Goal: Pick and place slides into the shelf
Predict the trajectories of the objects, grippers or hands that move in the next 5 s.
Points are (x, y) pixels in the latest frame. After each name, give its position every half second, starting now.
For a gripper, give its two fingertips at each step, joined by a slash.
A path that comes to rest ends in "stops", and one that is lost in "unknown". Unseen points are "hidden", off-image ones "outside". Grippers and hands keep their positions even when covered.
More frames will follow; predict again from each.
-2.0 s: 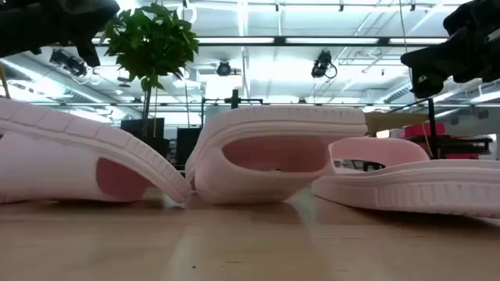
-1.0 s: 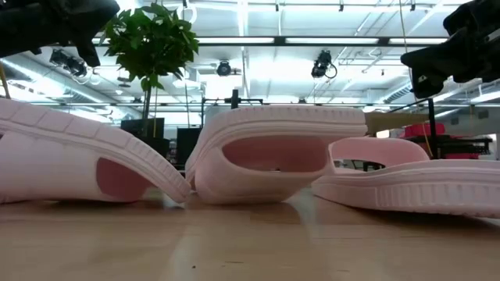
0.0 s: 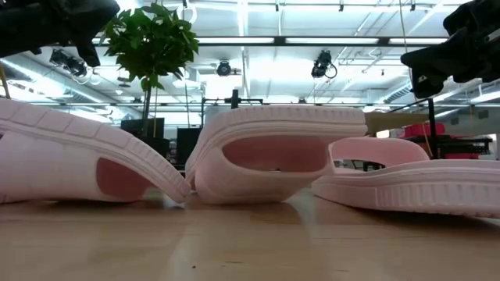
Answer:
robot's left gripper: (120, 9)/(118, 6) (120, 9)/(118, 6) (120, 8)/(119, 6) (120, 8)/(118, 5) (120, 9)/(118, 5) (121, 13)/(119, 11) outside outside outside outside (166, 14)/(166, 9)
robot's right gripper: (402, 56)/(401, 57) (402, 56)/(401, 57) (402, 56)/(401, 57) (402, 56)/(401, 57) (402, 56)/(401, 57) (402, 11)/(401, 13) outside outside outside outside (461, 61)/(456, 68)

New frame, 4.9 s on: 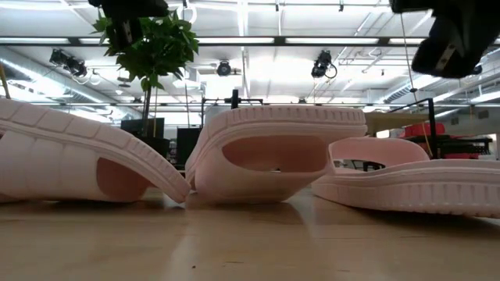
pink slide sandal: (412, 180) (412, 180) (412, 180) (412, 180) (413, 182) (417, 187) (424, 189) (432, 148) (438, 82) (429, 50) (396, 69)
robot's left gripper: (166, 15)/(166, 10) (166, 15)/(165, 11) (166, 16)/(165, 11) (165, 16)/(165, 11) (165, 16)/(165, 11) (165, 16)/(165, 11) (165, 15)/(165, 12) (165, 15)/(165, 13) (167, 18)/(167, 16) outside outside
robot's right gripper: (472, 51)/(468, 55) (408, 87)/(396, 101) (381, 132)/(369, 144) (368, 145)/(359, 158) (375, 145)/(367, 167) (366, 145)/(361, 159) (389, 144)/(389, 145) (420, 66)/(419, 67) outside outside (383, 35)/(383, 35)

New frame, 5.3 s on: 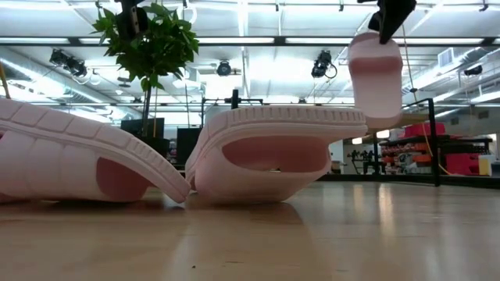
pink slide sandal: (377, 81) (373, 76) (369, 70) (365, 75) (367, 81) (352, 60) (323, 22) (303, 8) (298, 27) (293, 46) (291, 60)
robot's left gripper: outside outside outside outside outside (174, 2)/outside (174, 1)/outside (175, 1)/outside (174, 1)/outside (173, 1)/outside (169, 7)/(169, 3)
robot's right gripper: (381, 44)/(381, 44) (375, 34)/(375, 34) (372, 36)/(372, 37) (367, 52)/(367, 52) (369, 60)/(369, 60) (371, 46)/(371, 46) (360, 16)/(360, 16) outside outside (301, 6)/(301, 7) (302, 22)/(302, 23)

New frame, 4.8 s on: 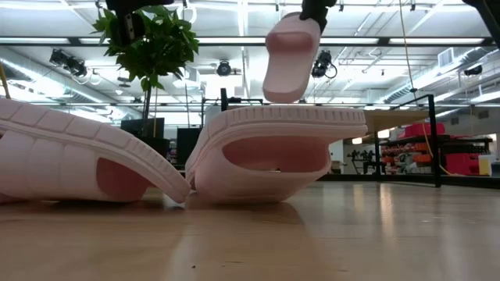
pink slide sandal: (291, 58) (292, 63) (293, 67) (288, 80) (284, 89) (283, 91) (285, 92) (286, 93) stops
robot's right gripper: (301, 18)/(301, 18) (303, 27)/(303, 27) (303, 30)/(303, 31) (298, 55)/(298, 56) (291, 73)/(291, 73) (288, 75)/(288, 75) (295, 79)/(295, 79) (293, 78)/(292, 78) (292, 95)/(292, 95) (290, 98)/(289, 98) (286, 95)/(286, 95)

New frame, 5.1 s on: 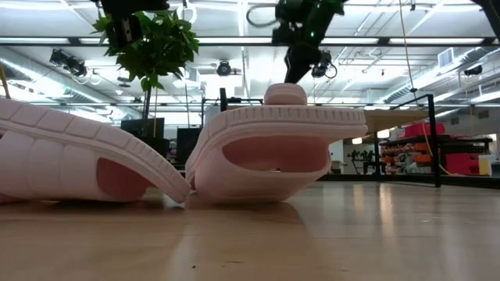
pink slide sandal: (285, 97) (285, 97) (285, 97) (285, 97) (285, 97) (285, 97) (285, 97) (289, 96) (294, 94) stops
robot's left gripper: (167, 8)/(166, 3) (164, 14)/(163, 9) (161, 19)/(161, 14) (155, 29)/(155, 24) stops
robot's right gripper: (285, 89)/(284, 89) (280, 52)/(276, 55) (289, 63)/(283, 63) (292, 85)/(289, 80) (289, 86)/(287, 81) (288, 88)/(288, 86) (289, 91)/(288, 91) (297, 93)/(297, 93) (302, 82)/(302, 82) stops

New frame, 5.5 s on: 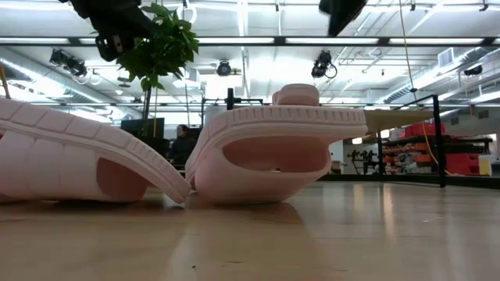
pink slide sandal: (270, 153) (270, 153) (270, 153) (270, 153) (270, 153) (262, 152) (261, 99) hidden hidden hidden (274, 8)
robot's left gripper: (151, 37)/(150, 32) (151, 37)/(150, 31) (150, 37)/(150, 32) (151, 36)/(151, 30) (151, 36)/(151, 30) (151, 36)/(151, 30) (154, 38)/(154, 32) (155, 38)/(155, 33) (155, 37)/(155, 32) (159, 20)/(159, 15) (159, 20)/(159, 16)
robot's right gripper: (338, 25)/(331, 36) outside/(399, 14) (480, 5)/(413, 31) (404, 88)/(340, 70) (370, 140)/(315, 95) (338, 155)/(301, 118) (310, 50)/(303, 44) outside outside outside outside

